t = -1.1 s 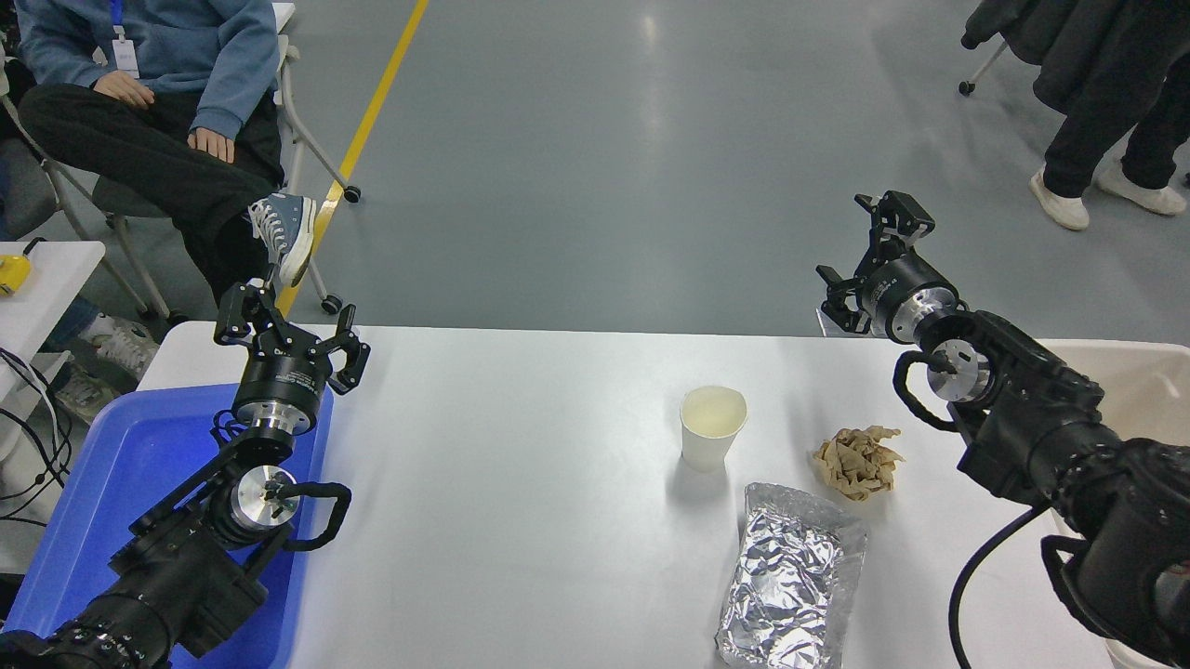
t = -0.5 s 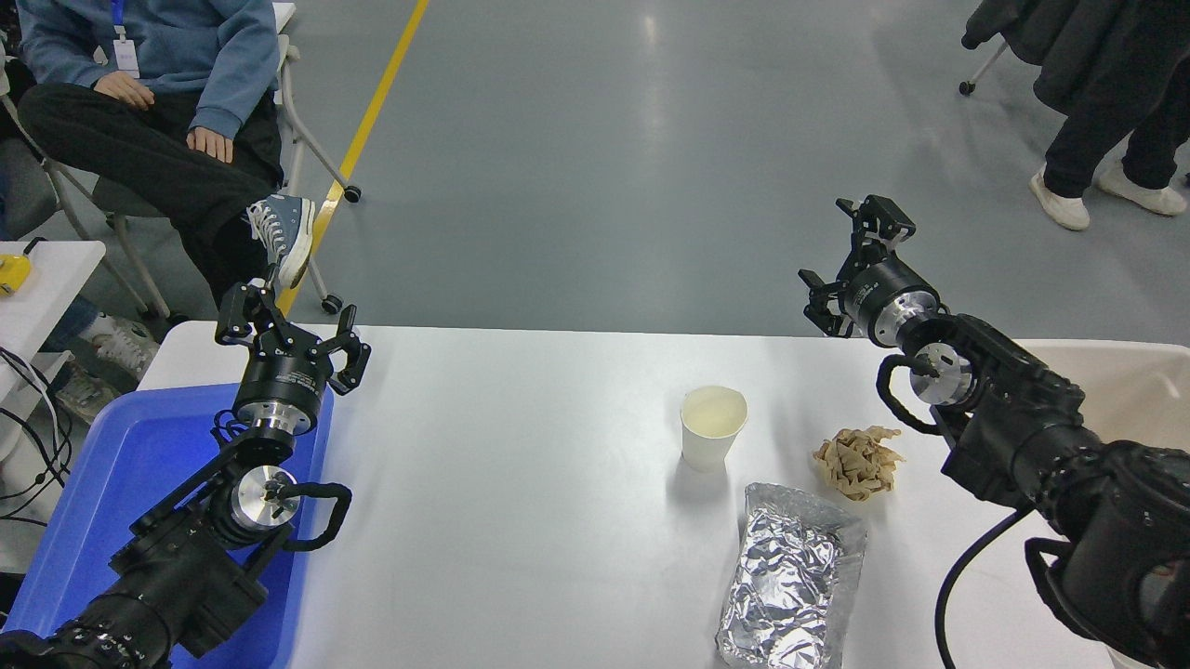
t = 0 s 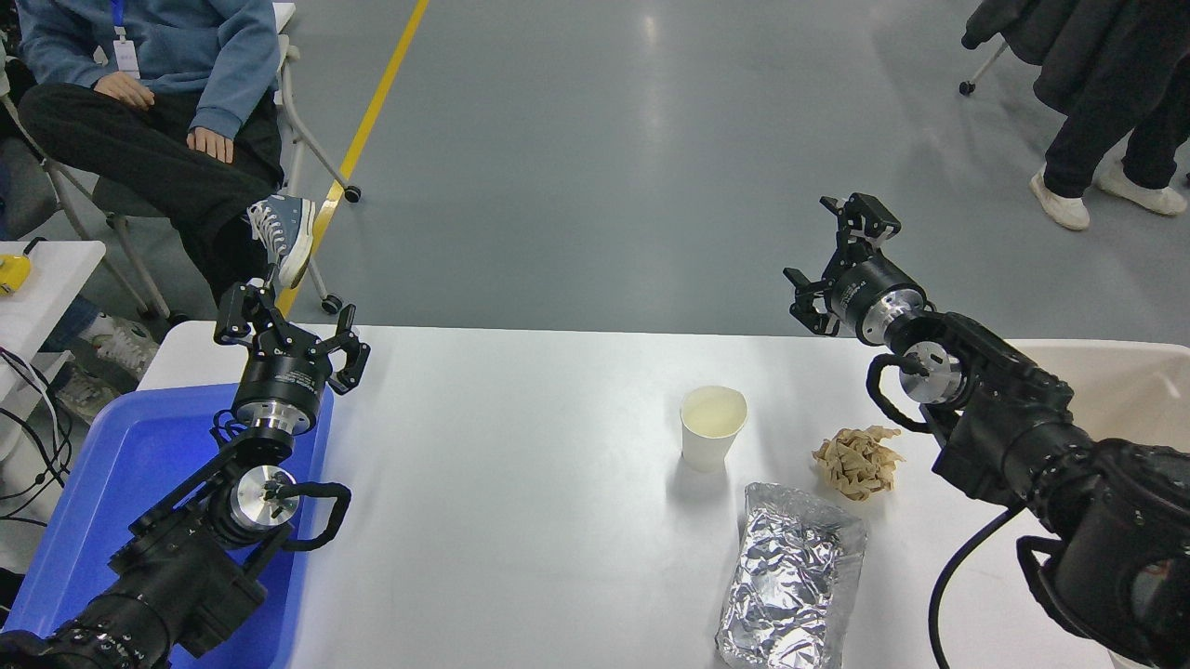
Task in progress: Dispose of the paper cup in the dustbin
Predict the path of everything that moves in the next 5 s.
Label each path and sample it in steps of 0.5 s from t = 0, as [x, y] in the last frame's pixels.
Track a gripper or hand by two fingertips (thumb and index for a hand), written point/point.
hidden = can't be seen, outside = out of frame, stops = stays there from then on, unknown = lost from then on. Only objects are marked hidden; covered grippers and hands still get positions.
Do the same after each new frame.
white paper cup: [712, 426] [712, 426] [712, 426] [712, 426] [712, 426] [712, 426] [713, 429] [718, 439] [712, 429] [700, 349] [749, 217]
robot's right gripper: [825, 193]/[790, 259] [780, 198]/[767, 270] [682, 305]/[722, 342] [700, 390]/[753, 379] [718, 404]/[772, 386] [696, 407]/[750, 390] [703, 420]/[750, 405] [725, 430]/[734, 428] [720, 426]/[720, 426] [684, 370]/[684, 370] [728, 222]/[728, 222]

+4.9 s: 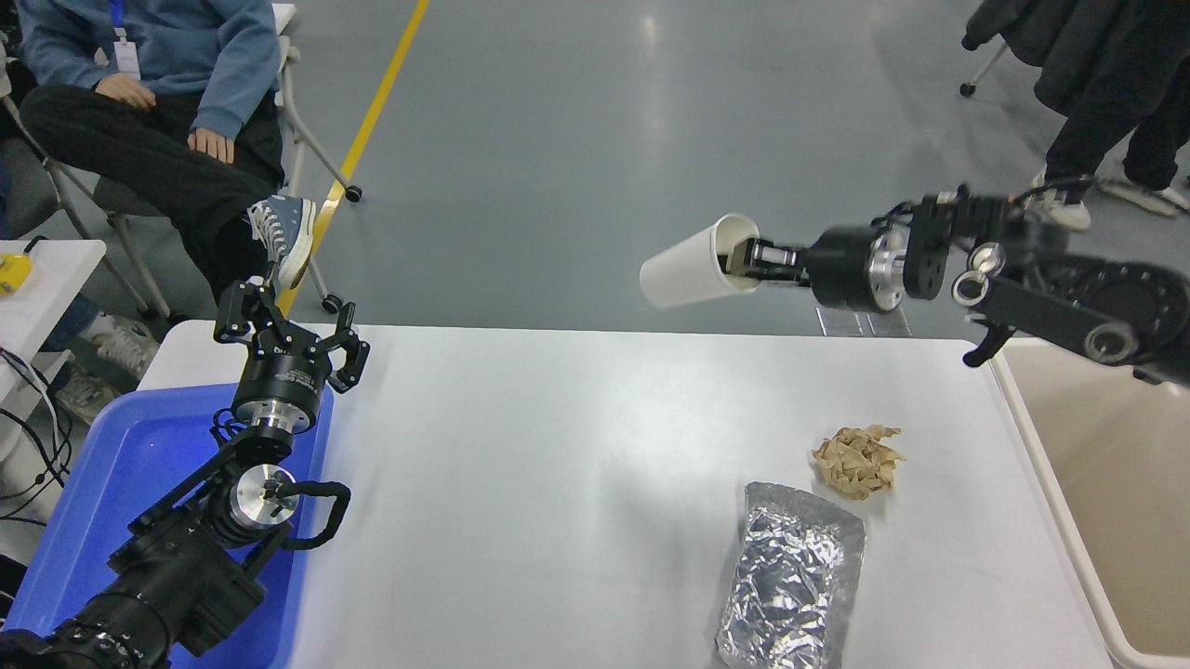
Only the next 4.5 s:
white paper cup: [701, 262] [899, 75] [1182, 80] hidden hidden [1179, 489] hidden hidden hidden hidden
bystander's hand: outside outside outside [52, 214]/[39, 229] [49, 225]/[36, 239] [43, 225]/[36, 239] [47, 190]/[37, 204] outside outside outside
robot's right gripper: [706, 263]/[706, 263] [893, 86]/[893, 86] outside outside outside outside outside/[1186, 514] outside/[1172, 387] [1080, 183]/[1032, 260] [848, 147]/[830, 223]

